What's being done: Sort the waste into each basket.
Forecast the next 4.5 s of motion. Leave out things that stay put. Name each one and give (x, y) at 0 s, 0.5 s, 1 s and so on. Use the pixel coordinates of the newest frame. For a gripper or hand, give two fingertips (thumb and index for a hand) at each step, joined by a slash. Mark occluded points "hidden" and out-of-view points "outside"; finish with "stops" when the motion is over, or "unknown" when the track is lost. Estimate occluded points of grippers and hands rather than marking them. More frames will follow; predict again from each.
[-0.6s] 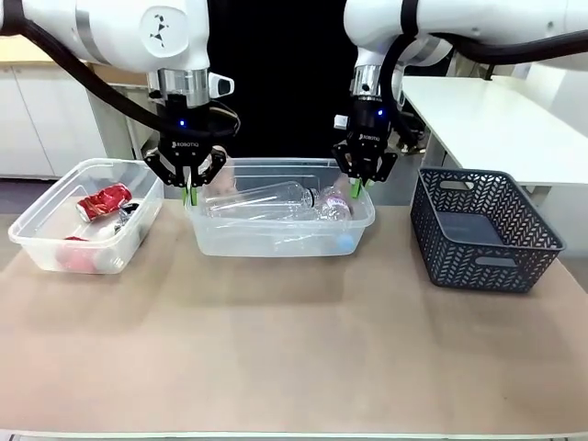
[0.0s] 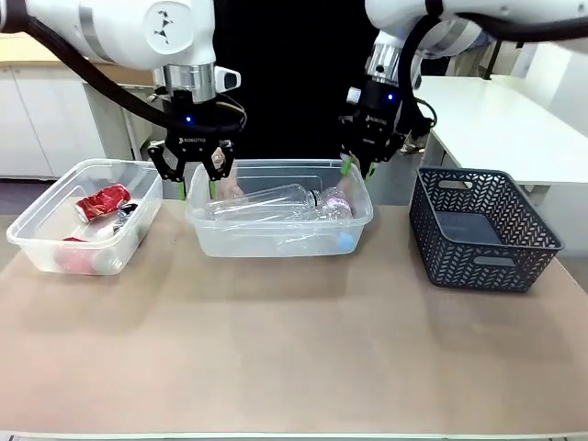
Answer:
clear plastic bin of bottles: (279, 208) (281, 206) (283, 204) (284, 206) (286, 205) (283, 199) (260, 200) (221, 216) (201, 224) (201, 224)
hand on the left: (225, 160)/(241, 194) (229, 158)/(243, 192) (232, 156)/(246, 190) (233, 159)/(247, 192) (232, 157)/(248, 192) (230, 152)/(248, 185) (231, 150)/(247, 176) (229, 158)/(243, 178) (220, 165)/(235, 187) outside
hand on the right: (346, 159)/(334, 190) (347, 157)/(336, 188) (348, 154)/(338, 186) (347, 157)/(338, 188) (349, 158)/(340, 188) (350, 153)/(343, 184) (324, 176)/(317, 205) (294, 198)/(286, 215) (335, 184)/(334, 191) (379, 200)/(387, 208)
robot's left gripper: (219, 193)/(176, 194) (229, 173)/(184, 180) (225, 196)/(180, 203) (228, 185)/(183, 193) (198, 117)/(157, 144) (63, 65)/(81, 129) stops
robot's right gripper: (367, 177)/(349, 174) (387, 156)/(354, 146) (402, 162)/(368, 159) (397, 160)/(363, 156) (449, 157)/(426, 129) (553, 152)/(565, 89) (549, 156)/(555, 93) (553, 158)/(559, 95) stops

